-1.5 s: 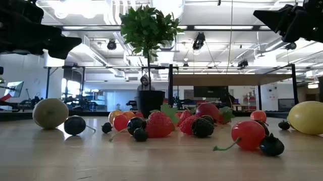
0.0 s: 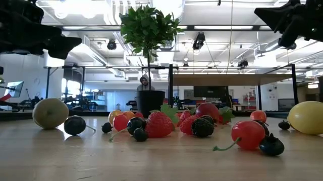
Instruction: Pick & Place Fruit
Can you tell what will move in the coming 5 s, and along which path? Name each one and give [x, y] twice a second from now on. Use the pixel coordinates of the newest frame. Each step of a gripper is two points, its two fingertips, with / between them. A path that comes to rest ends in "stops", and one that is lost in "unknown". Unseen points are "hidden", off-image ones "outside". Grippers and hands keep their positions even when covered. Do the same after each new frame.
robot's left gripper: [80, 46]/[61, 39] [80, 46]/[61, 39] [79, 11]/outside outside outside outside [26, 4]/outside outside outside outside outside
robot's right gripper: [253, 12]/[253, 12] [254, 10]/[254, 10] outside outside [234, 24]/[234, 24] [237, 35]/[237, 35] [236, 34]/[236, 34] [234, 30]/[234, 30] [234, 31]/[234, 31] [234, 31]/[234, 31] [235, 36]/[235, 36]

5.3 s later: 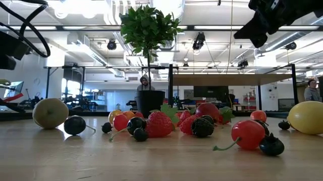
green colander: [4, 82] [19, 50] [34, 18] [91, 20] [103, 30] [115, 34] [123, 32] [123, 30] [126, 28] [141, 34] [165, 36]
robot's left gripper: outside outside [42, 37]/[42, 36] [87, 45]/[87, 45] [96, 55]/[97, 55] [101, 48]/[102, 47] [107, 47]/[108, 47] [106, 46]/[106, 45] [107, 45]/[108, 45] [106, 46]/[111, 36] [106, 33]/[110, 21]
robot's right gripper: [234, 37]/[234, 37] [233, 36]/[233, 36] [233, 36]/[233, 36] [230, 29]/[230, 29] outside outside outside [162, 21]/[150, 18] [155, 21]/[154, 21] [164, 30]/[164, 30] [216, 43]/[216, 43]

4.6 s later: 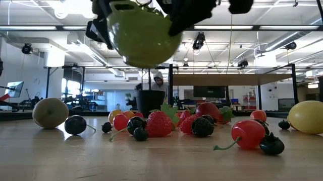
green colander: [144, 35] [171, 36] [197, 37] [204, 47] [201, 60] [198, 63] [197, 63] [203, 64] [222, 60] [237, 60] [245, 65]
robot's left gripper: [107, 45]/[112, 32] [105, 32]/[109, 20] [127, 17]/[127, 1] [123, 0]/outside outside stops
robot's right gripper: [173, 34]/[173, 34] [223, 38]/[223, 38] [217, 20]/[217, 20] [210, 43]/[210, 43] [206, 57]/[206, 57] [201, 58]/[201, 58] [202, 59]/[202, 59] [202, 59]/[202, 59] [229, 56]/[228, 56] [244, 52]/[244, 52] [245, 61]/[245, 61]

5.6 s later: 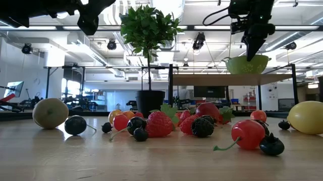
robot's left gripper: outside outside outside outside outside [115, 1]/outside [115, 8]/outside [99, 33]/[90, 24] [87, 50]/[80, 43] [81, 60]/[72, 53] [78, 62]/[69, 55]
robot's right gripper: [248, 61]/[248, 61] [249, 61]/[248, 61] [244, 50]/[244, 51] [235, 35]/[235, 37] [237, 19]/[237, 19] [275, 24]/[275, 24] [305, 40]/[305, 40] outside outside outside outside

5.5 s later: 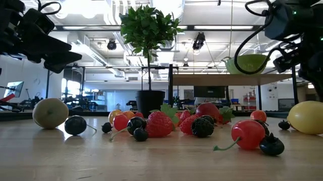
small red berry with stem: hidden hidden hidden hidden hidden [242, 44] [249, 53] hidden hidden hidden hidden
robot's right gripper: outside outside outside [317, 99]/[317, 99] [260, 41]/[260, 41] [249, 38]/[249, 38] [255, 52]/[255, 52] [254, 58]/[254, 58] [253, 58]/[255, 57] [242, 38]/[244, 38] [245, 26]/[245, 27]

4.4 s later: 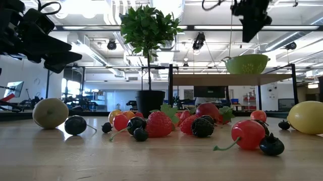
robot's right gripper: [244, 42]/[246, 43] [241, 27]/[242, 28] [265, 28]/[264, 29] [275, 21]/[272, 24] [273, 24]/[268, 28] [282, 56]/[273, 59] [300, 78]/[286, 82] [308, 89]/[294, 92] [314, 95]/[294, 98] [313, 105]/[294, 106] [312, 112]/[291, 112]

